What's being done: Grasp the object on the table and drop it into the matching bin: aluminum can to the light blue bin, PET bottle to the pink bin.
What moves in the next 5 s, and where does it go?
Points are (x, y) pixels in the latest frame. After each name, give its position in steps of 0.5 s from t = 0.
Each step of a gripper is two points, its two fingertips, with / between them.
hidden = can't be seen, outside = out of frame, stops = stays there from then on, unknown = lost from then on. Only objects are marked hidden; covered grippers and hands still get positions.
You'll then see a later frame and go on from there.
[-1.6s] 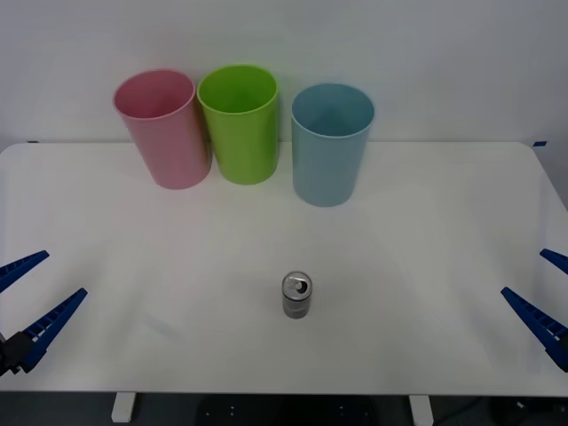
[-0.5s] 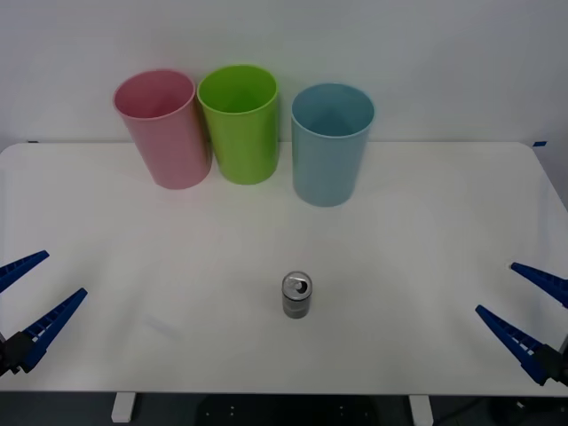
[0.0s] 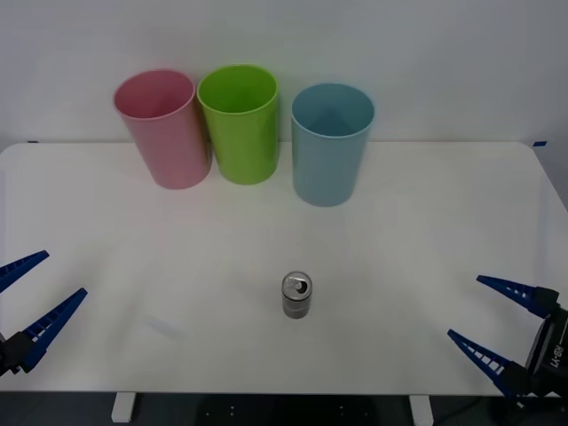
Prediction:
black and silver soda can: (297, 295) (297, 295) (297, 295) (297, 295) (297, 295) (297, 295) (297, 295) (297, 295) (297, 295) (299, 291) (303, 283)
robot's right gripper: (453, 331)/(479, 281) (421, 335)/(444, 284) (381, 330)/(406, 283) (342, 328)/(369, 282) (318, 329)/(347, 283) (299, 325)/(329, 281) (287, 315)/(318, 273) (273, 310)/(306, 268) (269, 308)/(302, 267) (280, 293)/(290, 281) (283, 287)/(286, 284)

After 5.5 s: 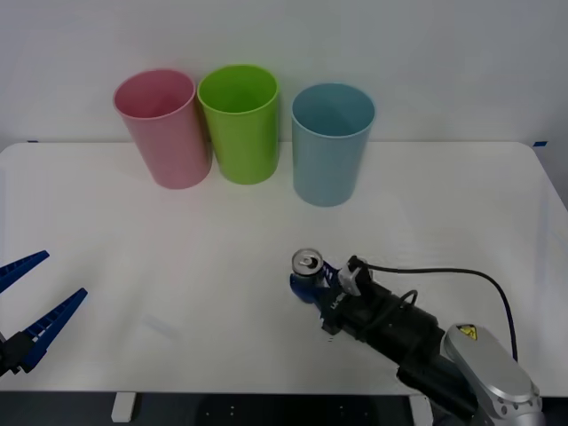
black and silver soda can: (307, 275) (324, 240) (348, 199) (378, 151) (386, 106) (372, 78) (347, 69) (336, 64) (334, 63) hidden hidden
robot's right gripper: (294, 268)/(297, 264) (307, 230)/(311, 227) (332, 187)/(335, 184) (358, 144)/(361, 142) (372, 98)/(375, 95) (356, 69)/(359, 67) (330, 63)/(334, 61) (322, 57)/(326, 56) (314, 59)/(332, 52) (302, 64)/(343, 48) (311, 73)/(351, 53)

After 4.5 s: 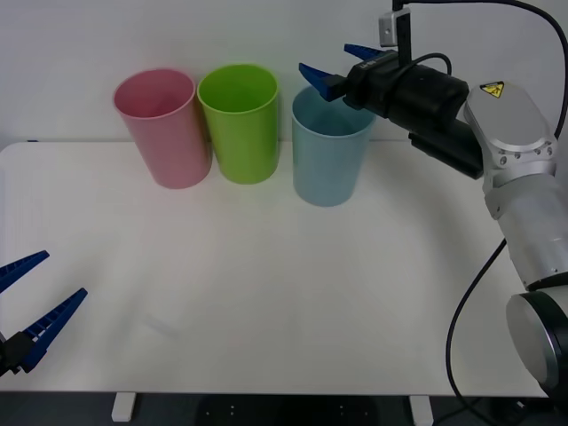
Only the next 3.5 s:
robot's right gripper: (302, 64)/(343, 48) (310, 72)/(351, 52) (330, 112)/(367, 85) (354, 168)/(385, 130) (383, 224)/(411, 176) (406, 272)/(433, 224) (423, 303)/(451, 255) (429, 321)/(457, 273)

